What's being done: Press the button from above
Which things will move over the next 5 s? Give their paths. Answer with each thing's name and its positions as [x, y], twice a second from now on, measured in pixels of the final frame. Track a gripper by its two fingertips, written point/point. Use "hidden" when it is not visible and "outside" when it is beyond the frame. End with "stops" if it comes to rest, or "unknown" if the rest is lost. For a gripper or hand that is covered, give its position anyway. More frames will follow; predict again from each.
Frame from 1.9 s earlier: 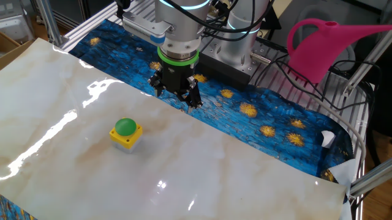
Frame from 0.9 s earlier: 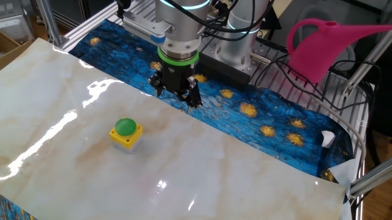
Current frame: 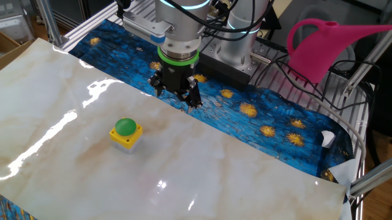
gripper: [190, 110]/[160, 95] [190, 110]/[160, 95] [186, 111]/[164, 97] [177, 108]/[173, 105] [175, 106]/[175, 106] [175, 106]/[175, 106] [176, 103]/[176, 103] [170, 102]/[170, 102] [161, 105]/[161, 105] [154, 106]/[154, 106] [151, 105]/[151, 105]

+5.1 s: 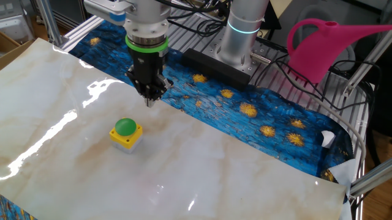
gripper: [150, 105]/[150, 105] [146, 105]/[146, 105] [143, 105]/[143, 105] [139, 103]/[139, 103] [137, 103]/[137, 103] [136, 104]/[136, 104] [132, 103]/[132, 103] [129, 103]/[129, 103] [127, 102]/[127, 102] stops

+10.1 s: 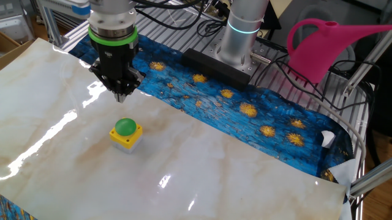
gripper: [121, 100]/[121, 100] [121, 100]/[121, 100] [120, 101]/[120, 101] [120, 100]/[120, 100] [104, 91]/[104, 91] [102, 83]/[102, 83] [110, 95]/[110, 95] stops

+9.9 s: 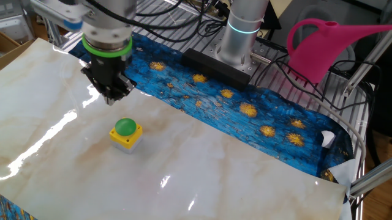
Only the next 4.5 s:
gripper: [111, 103]/[111, 103] [114, 108]/[114, 108] [114, 110]/[114, 110] [111, 115]/[111, 115] [110, 118]/[110, 118] [110, 123]/[110, 123] stops

